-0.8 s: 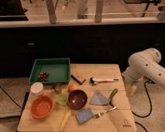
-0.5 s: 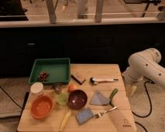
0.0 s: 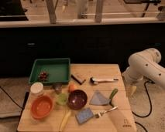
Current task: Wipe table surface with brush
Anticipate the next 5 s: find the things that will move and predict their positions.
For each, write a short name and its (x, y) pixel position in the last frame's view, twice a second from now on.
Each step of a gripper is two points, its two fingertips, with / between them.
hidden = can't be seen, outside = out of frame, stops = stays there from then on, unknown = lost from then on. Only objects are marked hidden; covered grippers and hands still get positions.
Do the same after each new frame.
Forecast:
robot's right gripper: (129, 96)/(124, 77) (129, 96)/(124, 77) (123, 95)/(118, 77) (120, 94)/(115, 77) (117, 94)/(112, 77) (115, 93)/(110, 77) (114, 92)/(108, 76) (114, 91)/(107, 76) (114, 89)/(107, 75) (114, 88)/(106, 74) (114, 86)/(105, 73)

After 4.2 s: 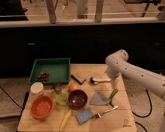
robot's right gripper: (114, 88)/(106, 74) (114, 87)/(105, 74) (114, 86)/(105, 72) (114, 85)/(105, 72) (114, 85)/(105, 72) (113, 85)/(104, 73) (112, 86)/(103, 75) (112, 87)/(103, 75) (111, 88)/(103, 76) (111, 89)/(103, 77) (112, 89)/(103, 78)

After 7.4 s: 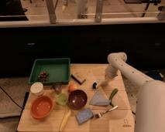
white dish brush with black bristles: (105, 81) (105, 81) (107, 80) (110, 77) (107, 75) (106, 79) (112, 80) (113, 74) (106, 74) (102, 78) (106, 79)
robot's right gripper: (107, 83)/(106, 82) (107, 83)/(106, 82) (109, 82)/(109, 81) (114, 78)/(113, 77) (108, 75)/(108, 74) (107, 79)/(106, 78) (115, 81)/(114, 80) (115, 75)/(115, 74) (107, 74)/(107, 73) (105, 79)/(104, 78) (113, 80)/(112, 79)

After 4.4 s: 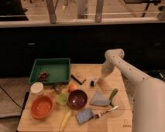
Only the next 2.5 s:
white dish brush with black bristles: (100, 77) (107, 80) (104, 77) (102, 74) (104, 76) (106, 79)
robot's right gripper: (104, 78)/(103, 77) (110, 80)/(109, 79) (114, 76)/(113, 75) (107, 74)/(106, 73) (102, 78)/(101, 77) (108, 79)/(107, 79)

